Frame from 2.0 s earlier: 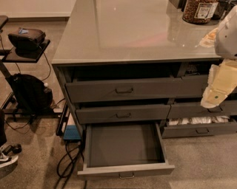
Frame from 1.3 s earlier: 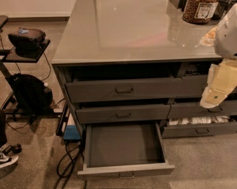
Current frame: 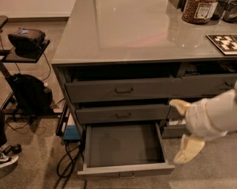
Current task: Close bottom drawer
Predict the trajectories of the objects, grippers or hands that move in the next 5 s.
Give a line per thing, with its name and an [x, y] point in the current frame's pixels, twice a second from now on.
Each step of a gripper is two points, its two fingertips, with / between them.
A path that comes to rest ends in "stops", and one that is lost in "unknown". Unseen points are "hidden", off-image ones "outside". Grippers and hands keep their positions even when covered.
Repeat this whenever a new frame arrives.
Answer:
robot gripper: [170, 102]/[176, 162] [160, 131]/[164, 182] [153, 148]/[157, 188] [148, 161]/[152, 188] [143, 173]/[147, 188] [146, 173]/[148, 188] [148, 173]/[149, 188] [152, 171]/[153, 188] [153, 179]/[153, 188] [154, 186]/[154, 188] [155, 185]/[156, 188]

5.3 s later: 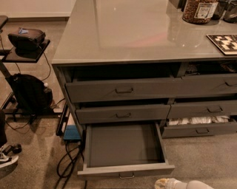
empty gray drawer with metal handle: [125, 150] [125, 150] [125, 150] [125, 150] [125, 150] [125, 146] [124, 144] [124, 135] [124, 135] [124, 133] [123, 131]
robot gripper: [156, 185]/[157, 188] [157, 184]/[157, 187] [157, 182]/[158, 185] [157, 179]/[158, 183] [156, 175]/[156, 178] [150, 171]/[151, 174] [143, 167]/[143, 171] [141, 163]/[141, 166] [142, 160]/[143, 163] [142, 153]/[142, 157] [141, 151]/[141, 154]

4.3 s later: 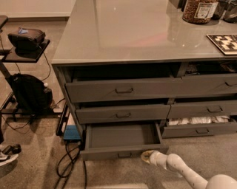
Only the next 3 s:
empty gray drawer with metal handle: [124, 134] [123, 132] [123, 129] [123, 126] [123, 124] stops
robot gripper: [142, 154]/[142, 158] [142, 152]/[142, 155] [142, 148]/[142, 151] [142, 145]/[142, 148] [142, 144]/[142, 147] [143, 142]/[141, 149] [143, 139]/[140, 152]

